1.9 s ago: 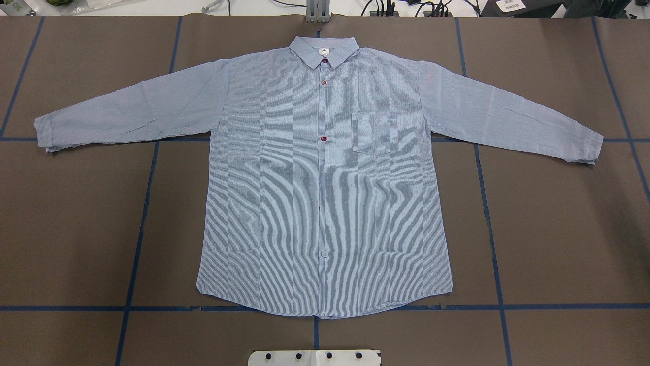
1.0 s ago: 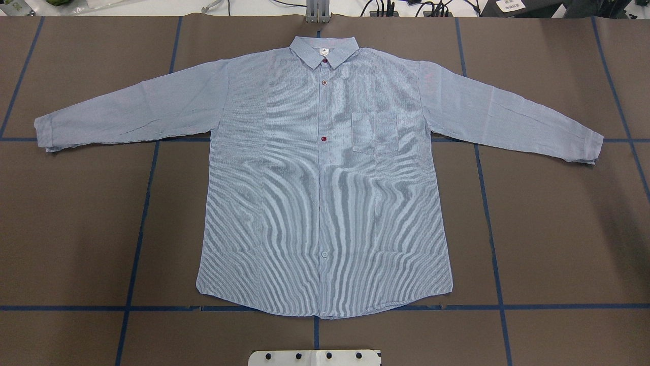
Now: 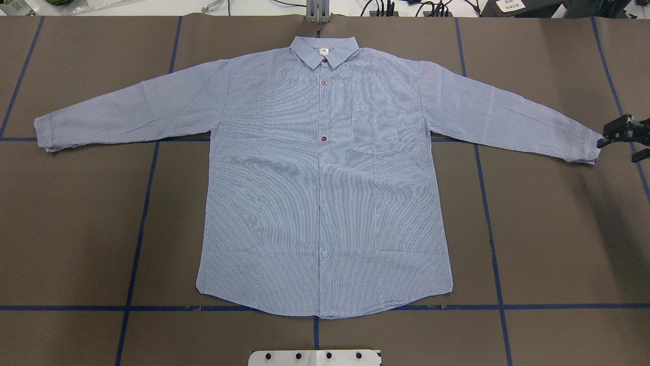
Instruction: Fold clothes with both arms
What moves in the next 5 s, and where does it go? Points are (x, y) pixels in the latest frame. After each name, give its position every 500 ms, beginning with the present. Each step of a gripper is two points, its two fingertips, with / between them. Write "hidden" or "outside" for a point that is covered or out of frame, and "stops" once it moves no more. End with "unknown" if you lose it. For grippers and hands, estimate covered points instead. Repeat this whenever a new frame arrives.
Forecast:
blue striped shirt: (321, 173) (321, 173) (321, 173) (321, 173) (321, 173) (321, 173) (321, 174) (317, 174) (309, 175) (302, 177) (301, 178)
robot's right gripper: (598, 146)/(630, 159) (586, 148)/(617, 161) (579, 151)/(610, 164) (575, 151)/(605, 163) (576, 153)/(599, 163) (589, 158)/(589, 158) (588, 141)/(589, 141) (545, 95)/(546, 95) (423, 77)/(424, 77) (321, 87)/(321, 87) (295, 96)/(296, 96)

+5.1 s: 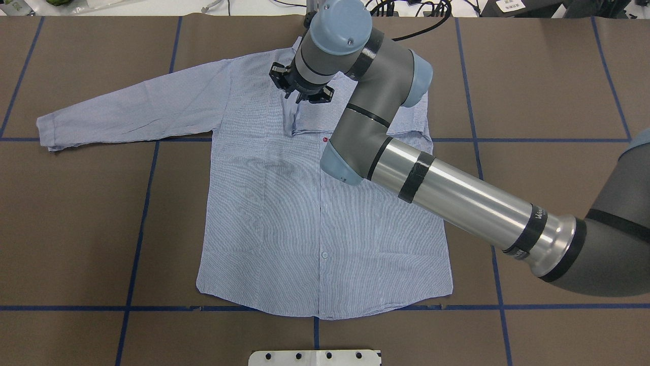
blue striped shirt: (301, 178) (301, 178) (301, 178) (301, 178) (301, 178) (301, 178) (301, 178) (302, 178) (305, 179) (317, 181) (324, 183)
robot's left gripper: outside outside outside outside/(19, 136) (16, 134)/(43, 133) (34, 140)/(55, 139) (43, 143)/(53, 143) (54, 136)/(54, 136) (99, 96)/(99, 96) (221, 96)/(221, 96) (328, 108)/(329, 108)
robot's right gripper: (290, 96)/(295, 98) (254, 93)/(283, 108) (291, 96)/(325, 116) (370, 82)/(403, 104) (425, 72)/(458, 96) (435, 71)/(468, 95) (435, 70)/(467, 95) (434, 68)/(467, 93) (452, 69)/(485, 92) (479, 64)/(513, 88) (500, 65)/(533, 90)

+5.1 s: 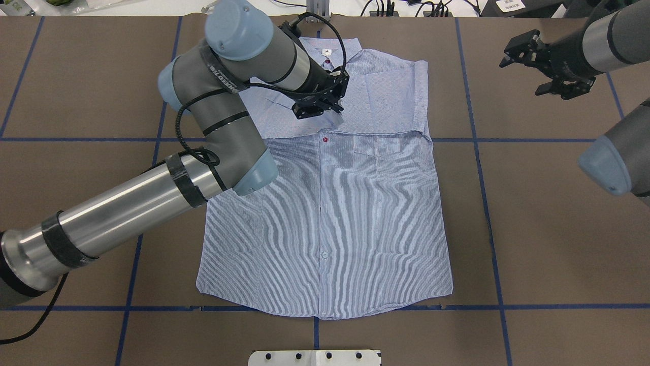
robot's left gripper: (338, 109)/(339, 109) (359, 107)/(359, 107) (365, 115)/(375, 106) (360, 119)/(382, 100) (298, 142)/(321, 125) (261, 150)/(283, 134) (255, 148)/(278, 133) (253, 148)/(276, 133) stops
robot's right gripper: (503, 64)/(536, 90) (508, 63)/(540, 89) (508, 65)/(540, 91) (501, 84)/(534, 109) (449, 157)/(482, 183) (432, 230)/(463, 257) (438, 258)/(465, 286) (441, 271)/(467, 296) (437, 280)/(464, 305) (437, 285)/(462, 307) (446, 295)/(447, 295)

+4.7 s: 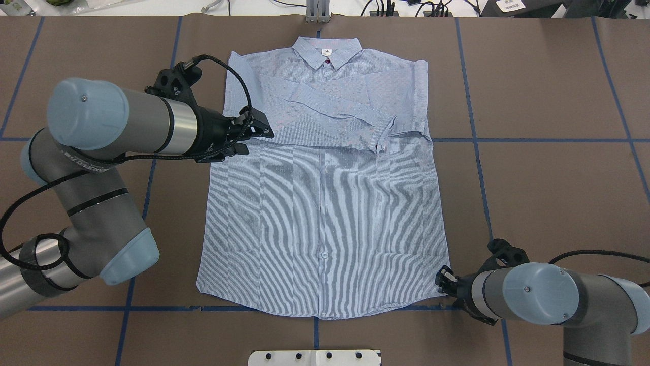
robot's left gripper: (249, 149)/(272, 133) (249, 150)/(272, 134) (227, 225)/(257, 211) (194, 288)/(232, 273) (189, 297)/(220, 285) (186, 297)/(212, 287) (189, 295)/(211, 287) (188, 288)/(208, 281) (189, 286)/(208, 279) (193, 285)/(212, 279) (196, 285)/(212, 280)
robot's right gripper: (438, 286)/(459, 305) (445, 294)/(445, 294) (445, 291)/(445, 291) (446, 293)/(446, 293) (448, 293)/(448, 293) (448, 291)/(449, 291) stops

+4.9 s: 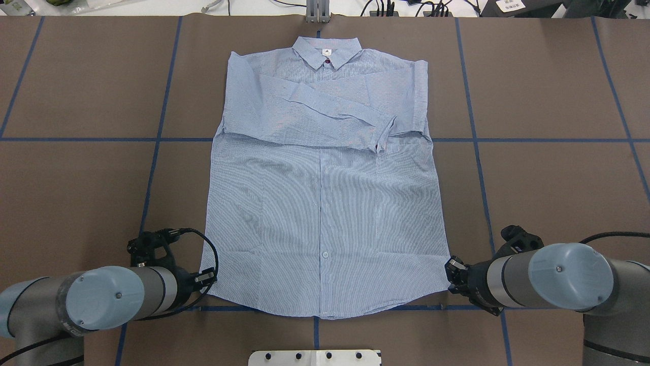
blue striped shirt: (325, 183) (325, 183) (326, 184) (326, 189) (324, 197) (324, 193) (323, 163) (322, 133) (320, 130) (320, 126) (319, 124)
robot's left gripper: (195, 285)/(212, 279) (206, 282)/(207, 282) (209, 278)/(209, 278) (201, 288)/(201, 288) (197, 298)/(197, 298) (200, 273)/(200, 273) (196, 187)/(196, 187) (180, 141)/(180, 141) (179, 118)/(179, 118) (195, 88)/(195, 88) (211, 76)/(211, 76)
robot's right gripper: (452, 287)/(452, 288) (452, 287)/(452, 287) (452, 287)/(452, 287) (457, 294)/(457, 294) (454, 303)/(454, 303) (457, 271)/(457, 271) (479, 207)/(479, 207) (493, 162)/(493, 162) (468, 120)/(468, 120) (448, 94)/(448, 94) (433, 81)/(433, 81)

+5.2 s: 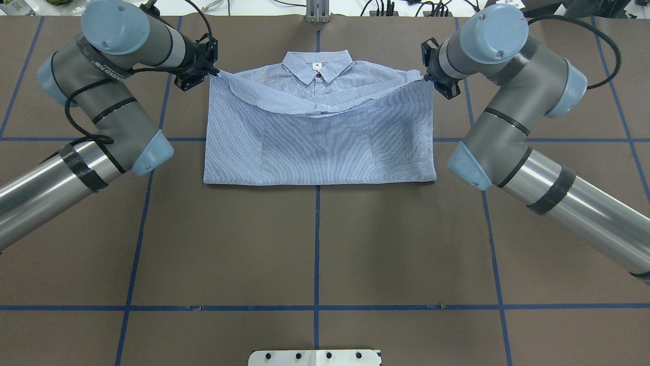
blue striped shirt: (319, 123) (318, 121) (318, 121) (319, 121) (319, 121) (319, 121) (319, 121) (318, 121) (319, 122) (326, 131) (351, 196)
robot's left gripper: (216, 72)/(216, 72) (212, 75)/(212, 74) (214, 73)/(216, 70) (196, 69)/(211, 54) (189, 69)/(204, 54) (183, 72)/(199, 57) (182, 72)/(198, 58) (181, 74)/(196, 60) (180, 74)/(195, 60) (183, 74)/(198, 60) (191, 90)/(207, 73)
robot's right gripper: (427, 77)/(427, 77) (424, 76)/(424, 76) (423, 75)/(424, 78) (415, 56)/(426, 79) (411, 91)/(428, 124) (414, 141)/(432, 172) (417, 148)/(434, 179) (418, 151)/(434, 179) (422, 162)/(425, 168) (425, 194)/(425, 194) (419, 310)/(420, 311)

